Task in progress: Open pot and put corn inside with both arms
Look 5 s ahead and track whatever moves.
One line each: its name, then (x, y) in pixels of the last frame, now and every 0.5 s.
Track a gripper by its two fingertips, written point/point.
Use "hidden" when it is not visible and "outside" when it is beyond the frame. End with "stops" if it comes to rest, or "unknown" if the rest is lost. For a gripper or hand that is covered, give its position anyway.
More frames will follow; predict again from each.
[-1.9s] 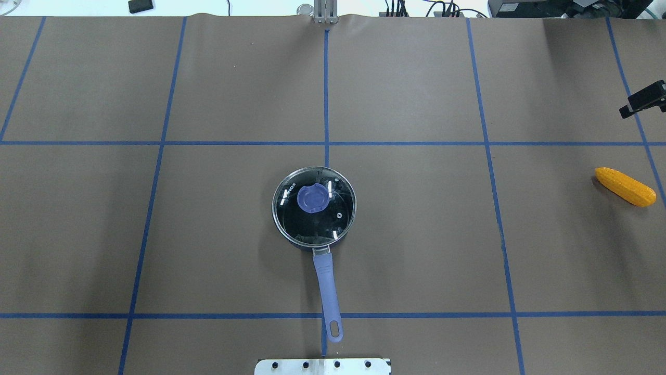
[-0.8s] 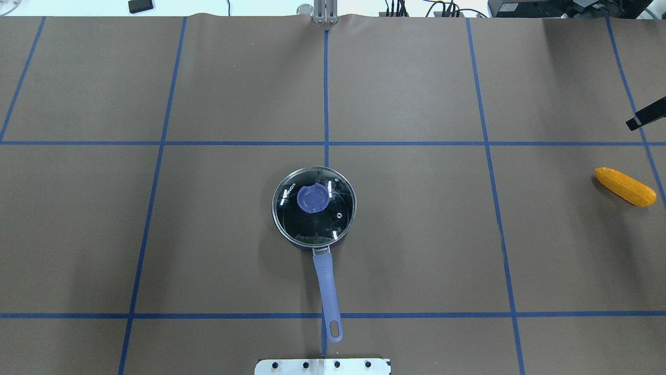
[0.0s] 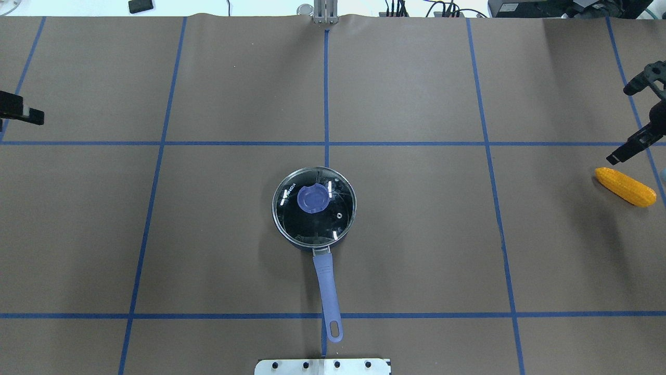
yellow corn cob: (625, 186) (625, 186) (625, 186) (626, 186) (629, 183) (630, 181) (623, 177) (613, 156) (606, 148) (600, 141) (595, 134)
robot's left gripper: (4, 126)/(42, 119) (89, 140)/(133, 131) (129, 160)/(176, 150) (141, 164)/(189, 154) (142, 165)/(190, 155) (143, 165)/(192, 155) (155, 168)/(203, 159) (206, 178)/(255, 171) (250, 188)/(297, 183) (280, 185)/(326, 182) (286, 191)/(330, 189)
robot's right gripper: (611, 161)/(636, 141) (612, 169)/(635, 146) (615, 177)/(635, 151) (613, 187)/(630, 161) (613, 187)/(625, 167) (614, 184)/(621, 173) (609, 180)/(615, 169) (598, 158)/(605, 148) (584, 139)/(592, 129) stops

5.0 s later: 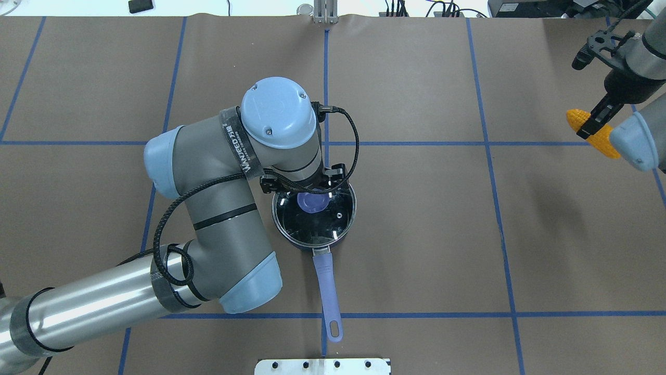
yellow corn cob: (594, 133) (594, 133) (594, 133) (589, 130) (550, 129) (490, 151) (424, 177) (363, 200) (337, 206) (316, 208) (311, 209)
glass lid with blue knob: (313, 206) (313, 206) (313, 206) (313, 208) (284, 218) (232, 223) (176, 216) (137, 212) (110, 213) (86, 216) (75, 220)
robot's left gripper: (286, 192)/(330, 190) (292, 197)/(335, 195) (299, 198)/(329, 197) (298, 199)/(329, 198) (270, 208)/(301, 209) (215, 213)/(245, 218) (158, 204)/(186, 212) (118, 199)/(144, 209) (98, 201)/(122, 210) (66, 205)/(89, 214) (57, 208)/(80, 218)
robot's right gripper: (581, 136)/(589, 126) (581, 136)/(589, 126) (580, 136)/(589, 126) (576, 133)/(584, 123) (534, 128)/(544, 119) (470, 145)/(482, 138) (405, 169)/(420, 164) (346, 190)/(362, 186) (315, 195)/(331, 192) (302, 197)/(318, 193) (298, 195)/(314, 192)

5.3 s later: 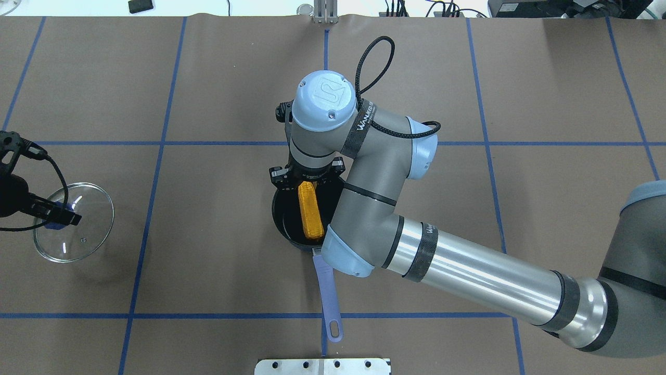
robot's left gripper: (54, 210)/(77, 220) (48, 215)/(70, 225) (51, 214)/(73, 224) (57, 211)/(78, 220) (59, 210)/(80, 220) (58, 207)/(83, 218) (42, 192)/(73, 205) outside outside outside outside
robot's right gripper: (294, 191)/(314, 187) (284, 181)/(325, 174) (293, 165)/(334, 159) (299, 162)/(340, 156) (300, 162)/(341, 156) (300, 160)/(341, 154) (332, 139)/(372, 134) (443, 107)/(479, 100) (559, 95)/(594, 87) (637, 100)/outside (660, 100)/outside

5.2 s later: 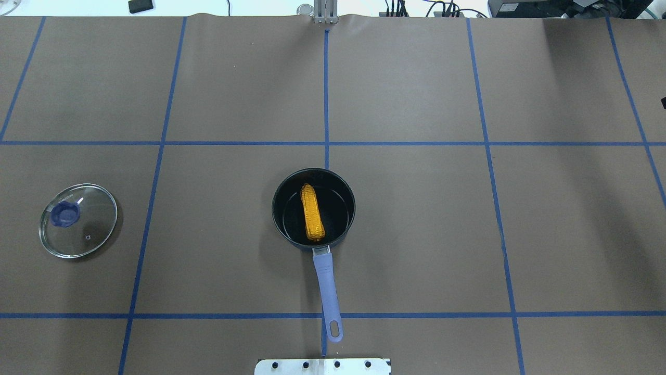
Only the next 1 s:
robot's right gripper: (665, 105)/outside outside outside

